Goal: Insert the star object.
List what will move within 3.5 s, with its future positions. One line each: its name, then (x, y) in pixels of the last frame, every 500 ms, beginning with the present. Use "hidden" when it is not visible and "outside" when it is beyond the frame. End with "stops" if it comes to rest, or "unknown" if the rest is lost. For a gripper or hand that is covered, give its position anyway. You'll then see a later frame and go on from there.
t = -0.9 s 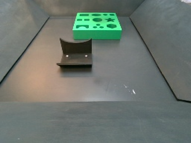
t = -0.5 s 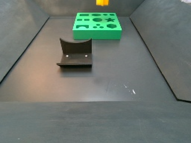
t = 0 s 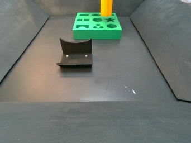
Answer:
yellow star peg: (106, 7) (109, 9) (111, 10) stops

